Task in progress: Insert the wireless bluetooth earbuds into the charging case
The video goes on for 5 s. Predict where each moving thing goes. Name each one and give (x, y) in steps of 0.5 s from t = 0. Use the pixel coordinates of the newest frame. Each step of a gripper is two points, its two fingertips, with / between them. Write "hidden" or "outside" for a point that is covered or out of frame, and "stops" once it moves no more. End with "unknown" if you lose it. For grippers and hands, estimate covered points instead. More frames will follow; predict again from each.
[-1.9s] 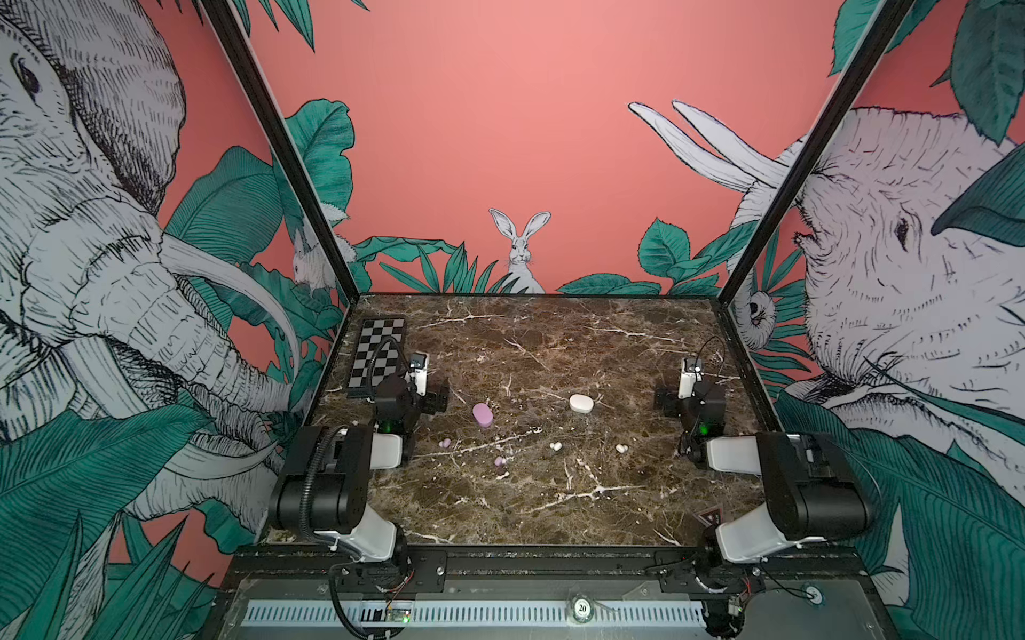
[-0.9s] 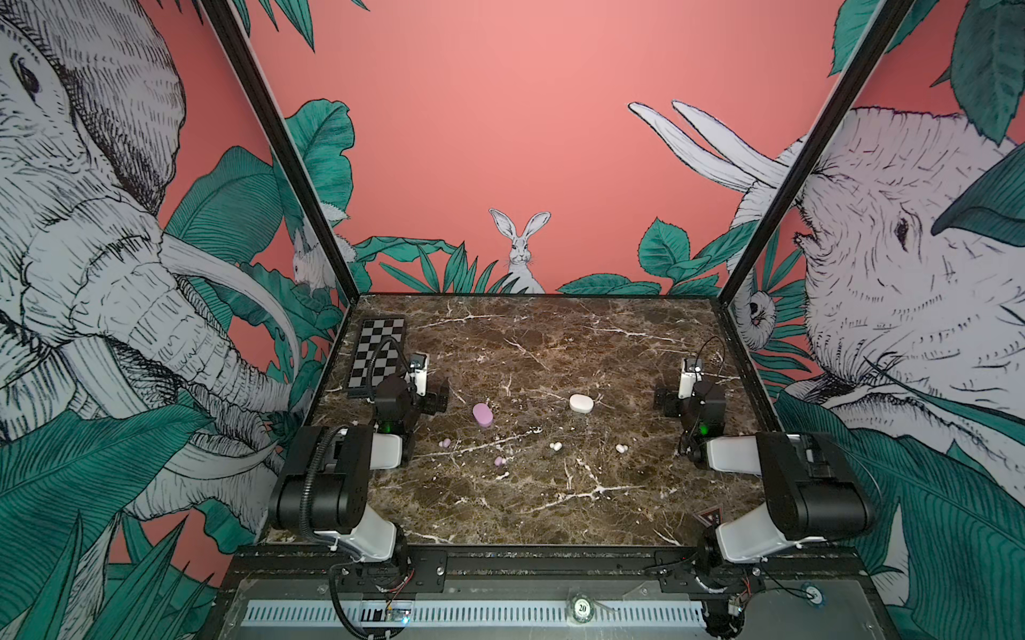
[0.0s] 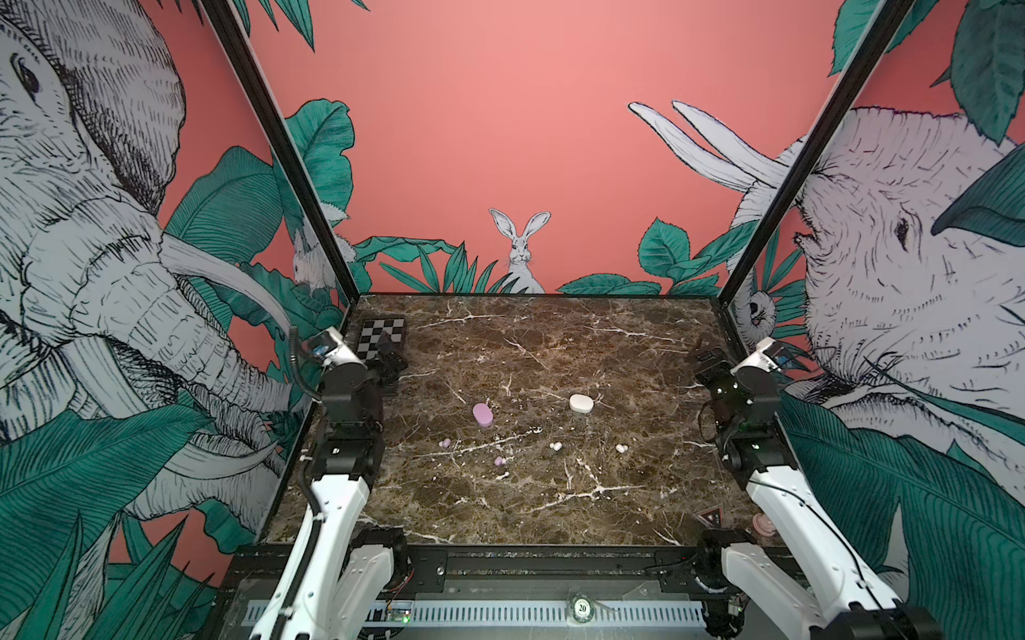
pink earbud charging case: (482, 414) (482, 414) (482, 414) (482, 414) (482, 414) hidden hidden hidden hidden (487, 419) (500, 427)
robot's left gripper: (343, 356)/(383, 334) (359, 386)/(401, 364) (358, 420)/(405, 405) stops
robot's right gripper: (697, 335)/(724, 361) (589, 356)/(623, 377) (496, 376)/(534, 393) (463, 397)/(500, 413) (466, 406)/(499, 424) (466, 403)/(494, 421) (467, 407)/(494, 424) (468, 405)/(492, 420) (471, 408)/(493, 422) (473, 411)/(493, 422) (485, 425)/(509, 427)

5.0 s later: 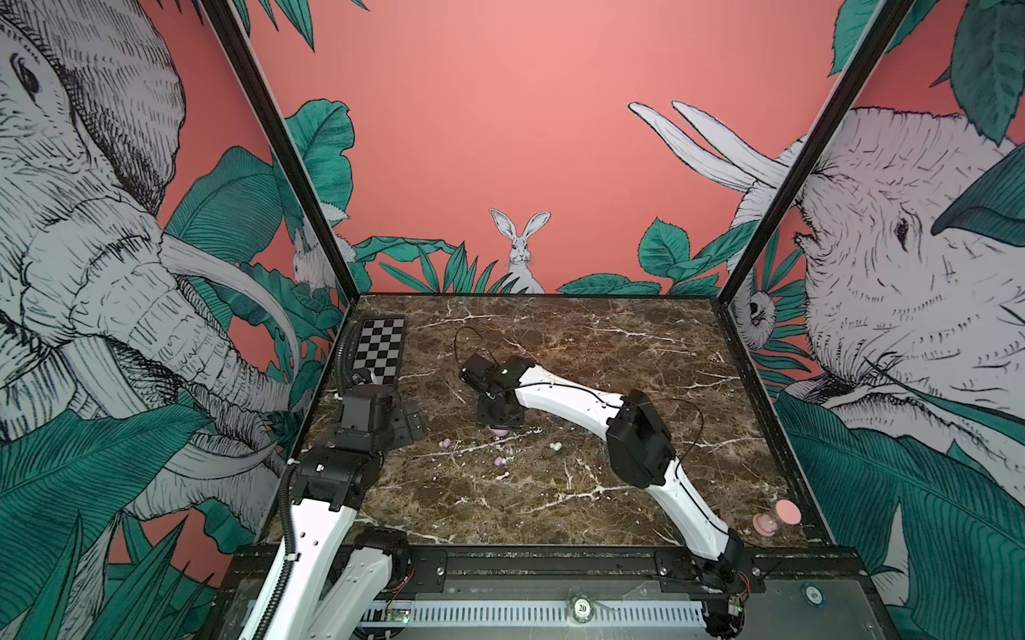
robot's right gripper: (485, 425)/(509, 427) (504, 438)/(527, 434) (503, 432)/(539, 427) (494, 412)/(533, 424) (501, 424)/(533, 436) stops

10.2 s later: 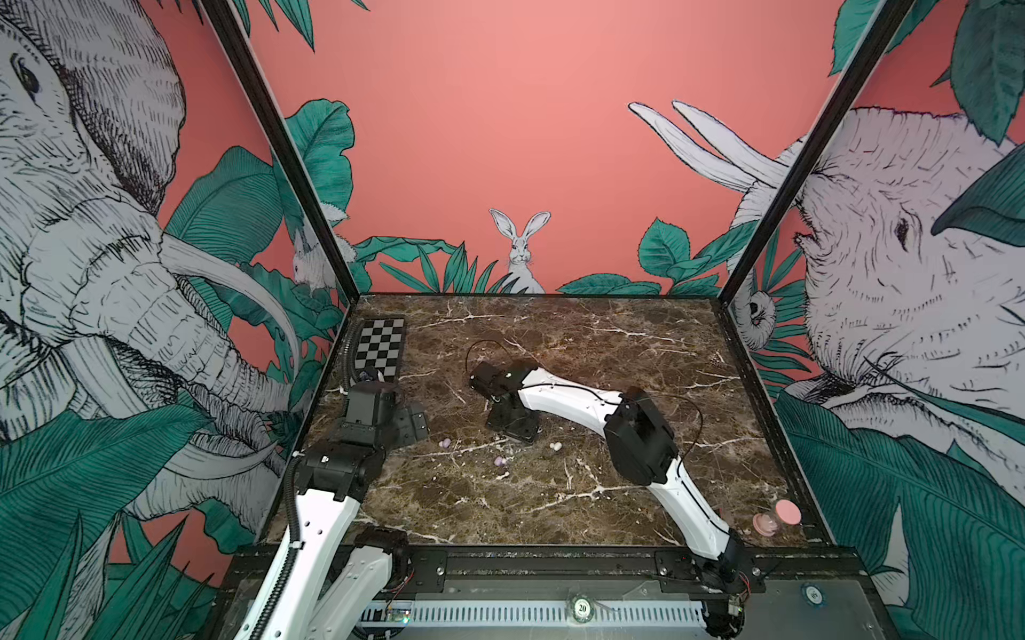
pink earbud charging case: (514, 432) (514, 432) (514, 432) (516, 425) (530, 401) (548, 378) (541, 396) (532, 407) (526, 412) stops
robot's left gripper: (373, 424)/(418, 411) (373, 424)/(418, 411) (373, 424)/(418, 411) (373, 424)/(418, 411) (410, 407)/(450, 406) (473, 392)/(500, 432) (501, 386)/(520, 429) (515, 397)/(527, 436) (518, 403)/(527, 435) stops
robot's right gripper: (500, 429)/(526, 441) (503, 428)/(528, 439) (504, 428)/(525, 437) (506, 423)/(528, 432) (523, 379)/(543, 388) (534, 380)/(549, 381) (528, 405)/(541, 404) (515, 421)/(529, 418) (512, 424)/(527, 420) stops

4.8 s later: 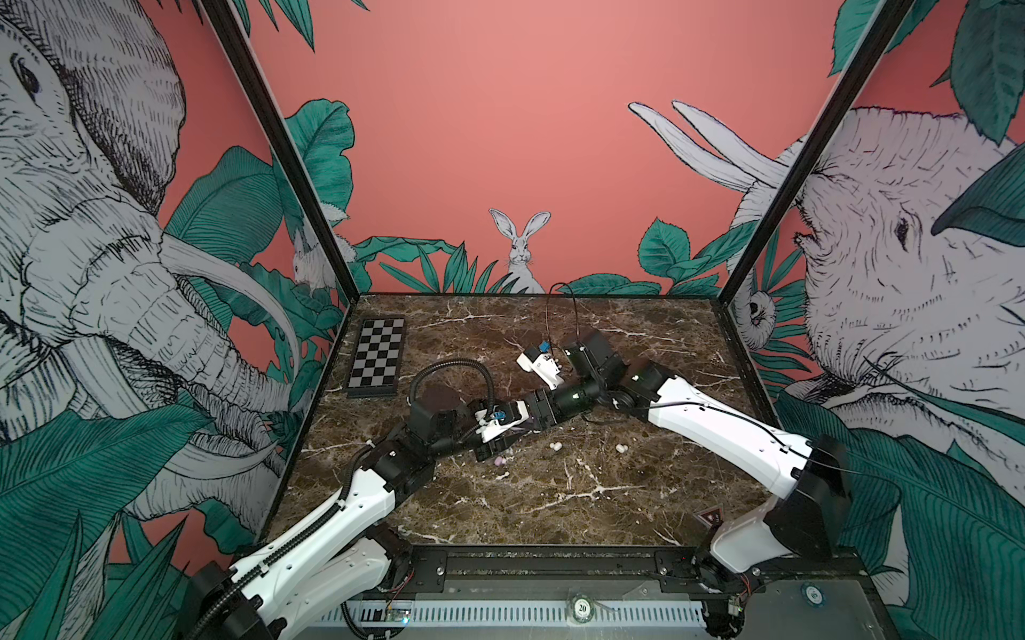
pink earbud charging case: (522, 414) (522, 414) (522, 414) (520, 417) (517, 419) (520, 419) (524, 435) (528, 442) (530, 444) (531, 454) (530, 456)
robot's left gripper: (519, 407)/(526, 430) (518, 406)/(525, 428) (518, 408)/(524, 427) (517, 407)/(523, 426) (515, 408)/(522, 427) (524, 418)/(530, 435) (529, 438)/(533, 453) (533, 445)/(536, 461) (535, 446)/(538, 463) (536, 456)/(539, 473) (536, 458)/(538, 475)
robot's right gripper: (508, 424)/(522, 419) (506, 423)/(520, 419) (505, 424)/(519, 419) (503, 423)/(519, 418) (535, 403)/(556, 396) (561, 438)/(571, 400) (535, 463)/(550, 417) (536, 459)/(552, 414) (538, 461)/(553, 416) (541, 453)/(555, 407) (535, 463)/(546, 417)

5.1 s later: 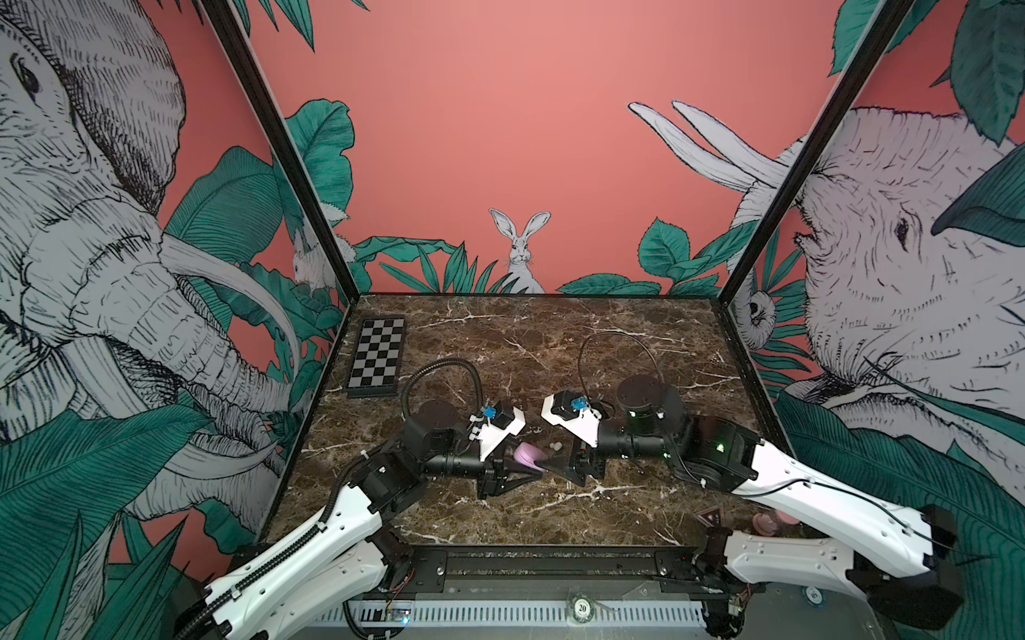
pink earbud charging case: (530, 456) (530, 456) (530, 456) (530, 456) (532, 453) (532, 442) (537, 419) (530, 416) (524, 412) stops
robot's left gripper: (536, 458)/(538, 476) (536, 459)/(538, 476) (535, 459)/(538, 477) (535, 459)/(537, 477) (535, 459)/(537, 476) (526, 436)/(537, 481) (458, 404)/(493, 443) (388, 400)/(438, 410) (378, 402)/(430, 410) (383, 400)/(434, 409) (387, 399)/(437, 409)
robot's right gripper: (535, 466)/(544, 420) (533, 469)/(541, 428) (538, 458)/(544, 432) (538, 459)/(539, 450) (538, 449)/(539, 445) (540, 432)/(541, 429) (545, 407)/(546, 404) (535, 405)/(536, 402) (524, 395)/(525, 393) stops

